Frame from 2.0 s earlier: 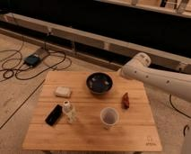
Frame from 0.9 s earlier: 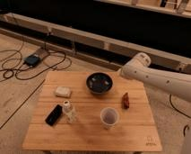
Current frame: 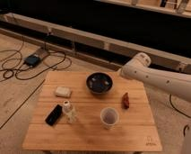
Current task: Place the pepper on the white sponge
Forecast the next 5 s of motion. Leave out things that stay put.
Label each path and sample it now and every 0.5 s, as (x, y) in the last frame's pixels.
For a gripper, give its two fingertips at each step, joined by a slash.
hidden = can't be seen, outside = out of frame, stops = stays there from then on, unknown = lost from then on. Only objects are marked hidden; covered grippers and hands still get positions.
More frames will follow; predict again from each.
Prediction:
dark red pepper: (126, 101) (126, 101) (126, 101) (126, 101) (126, 101) (126, 101) (128, 101) (130, 99) (117, 94) (104, 88) (93, 85)
robot's right gripper: (130, 80)/(115, 77) (130, 81)/(116, 78) (135, 90)/(120, 88) (135, 97)/(120, 96) (133, 99)/(119, 98) (133, 99)/(119, 99) (130, 100)/(124, 99) (129, 98)/(128, 97) (123, 87)/(122, 87) (107, 81)/(105, 81) (87, 82)/(86, 82)

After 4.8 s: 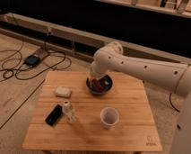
dark red pepper: (97, 84) (86, 85) (76, 87) (68, 89) (61, 91) (60, 90) (61, 87) (63, 87) (62, 88) (61, 88) (61, 88)
robot's right gripper: (93, 81)/(91, 81) (81, 84)/(80, 84) (73, 85)/(72, 85) (64, 87)/(63, 88) (57, 90)/(56, 91) (54, 88)/(53, 89) (58, 85)/(57, 85) (61, 85)/(57, 87) (65, 85)/(53, 90) (65, 85)/(52, 90) (66, 83)/(52, 89)

